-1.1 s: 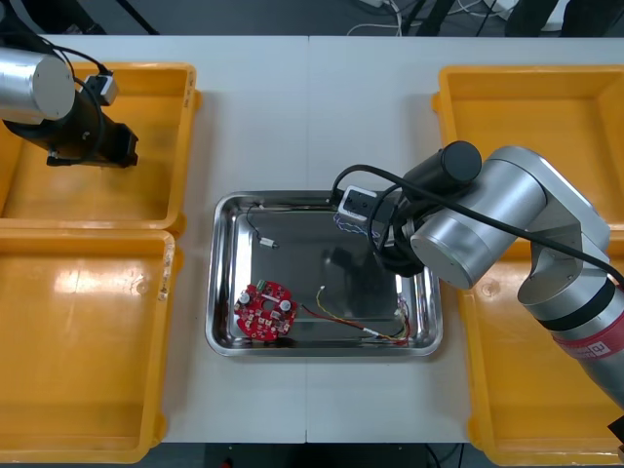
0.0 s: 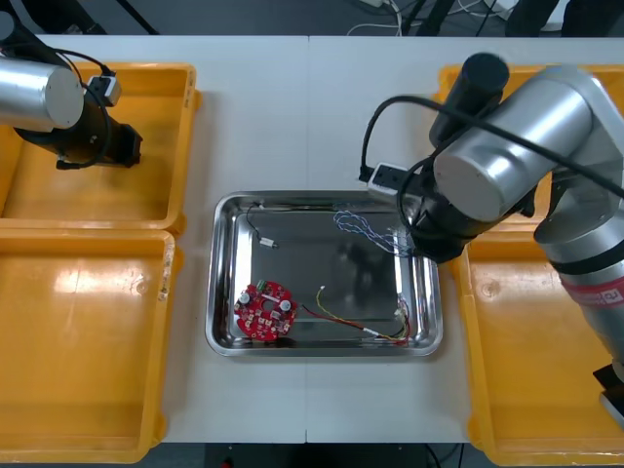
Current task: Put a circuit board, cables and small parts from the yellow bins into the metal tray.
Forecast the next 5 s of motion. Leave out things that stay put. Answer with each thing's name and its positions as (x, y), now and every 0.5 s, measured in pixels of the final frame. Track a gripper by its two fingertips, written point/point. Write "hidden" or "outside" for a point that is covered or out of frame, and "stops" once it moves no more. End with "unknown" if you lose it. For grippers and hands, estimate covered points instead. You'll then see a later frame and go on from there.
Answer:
left gripper: (137, 150)/(137, 156) (140, 149)/(140, 155) (138, 143)/(137, 149) (154, 137)/(152, 143) (183, 134)/(181, 140) (225, 155)/(223, 160) (276, 191)/(274, 197) (294, 221)/(292, 227) (284, 235)/(282, 241) (282, 234)/(280, 243) (282, 229)/(279, 254)
right gripper: (417, 230)/(409, 254) (459, 166)/(452, 191) (542, 122)/(530, 151) (595, 139)/(580, 170) (610, 187)/(595, 219) (616, 213)/(600, 244) (616, 225)/(600, 255) (616, 231)/(598, 260) (617, 233)/(601, 261) stops

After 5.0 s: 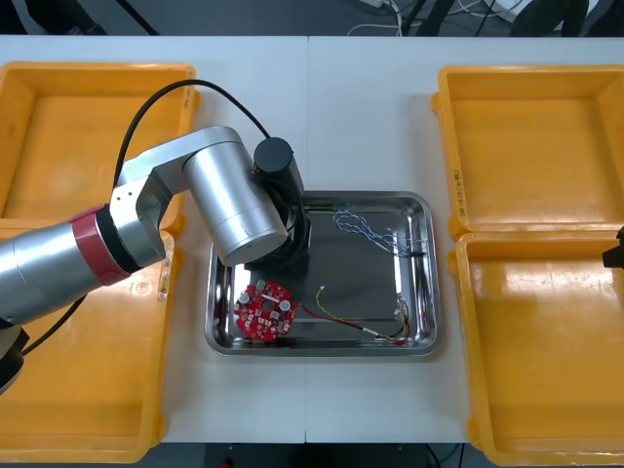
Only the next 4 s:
left gripper: (282, 229)/(279, 254) (285, 213)/(283, 238) (238, 175)/(235, 203) (179, 166)/(176, 194) (117, 175)/(119, 205) (57, 185)/(66, 215) (26, 206)/(38, 236) (9, 225)/(22, 253) (9, 236)/(22, 261)

